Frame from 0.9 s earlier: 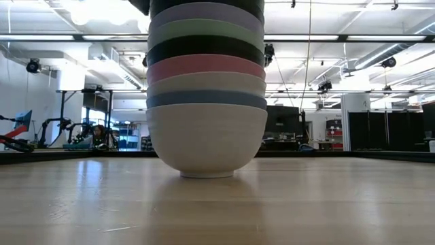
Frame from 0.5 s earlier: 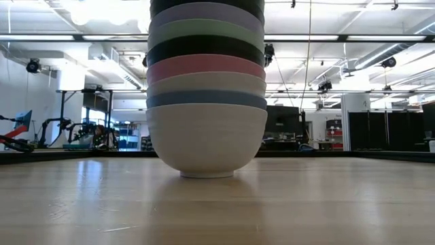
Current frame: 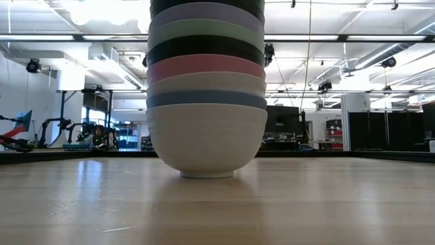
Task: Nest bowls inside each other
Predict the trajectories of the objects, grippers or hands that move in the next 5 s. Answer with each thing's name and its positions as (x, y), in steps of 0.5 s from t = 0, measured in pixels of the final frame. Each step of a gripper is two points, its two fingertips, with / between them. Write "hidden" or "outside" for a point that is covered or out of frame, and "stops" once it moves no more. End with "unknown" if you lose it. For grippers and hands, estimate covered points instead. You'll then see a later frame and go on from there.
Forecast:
robot's left gripper: outside outside outside (96, 41)/(96, 41) (99, 65)/(99, 65) (101, 78)/(101, 78) (101, 84)/(101, 84) stops
robot's right gripper: outside outside outside (332, 42)/(332, 42) (331, 70)/(331, 70) stops

